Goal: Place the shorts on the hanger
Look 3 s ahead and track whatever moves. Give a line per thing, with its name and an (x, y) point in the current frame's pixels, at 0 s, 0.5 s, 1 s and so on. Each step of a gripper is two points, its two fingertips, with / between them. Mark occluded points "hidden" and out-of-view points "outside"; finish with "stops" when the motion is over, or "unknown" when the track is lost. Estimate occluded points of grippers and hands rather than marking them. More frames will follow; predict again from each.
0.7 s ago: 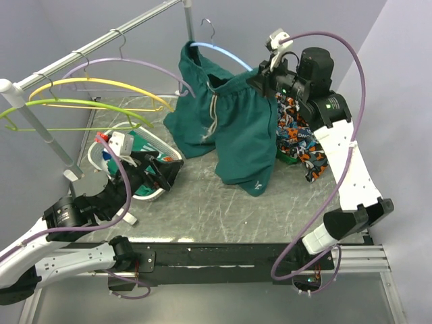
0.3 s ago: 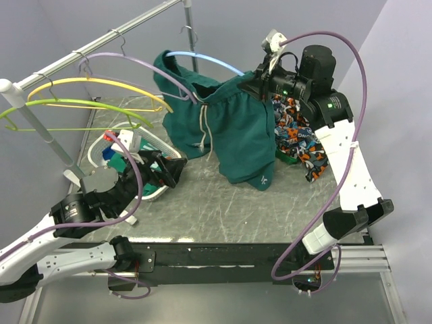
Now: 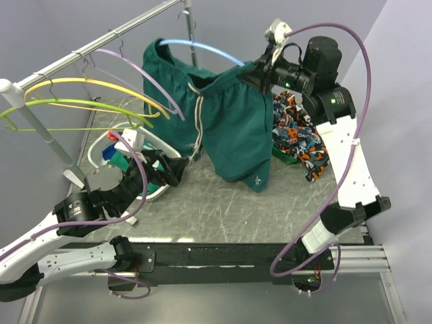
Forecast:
green shorts with drawstring: (213, 113) (208, 103) (196, 96) (193, 96) (192, 98) stops
light blue hanger: (200, 54) (198, 39) (188, 34) (181, 35) (179, 39) stops
robot's left gripper: (163, 150)/(188, 156) (165, 148)/(191, 154) (165, 147)/(190, 153) (163, 147)/(188, 153) (163, 147)/(188, 153) (165, 147)/(190, 153) (188, 156)/(212, 161)
robot's right gripper: (237, 73)/(239, 69) (230, 58)/(233, 55) (207, 54)/(210, 51) (202, 57)/(206, 55) (201, 57)/(207, 52) (211, 58)/(234, 45) (244, 115)/(265, 111)

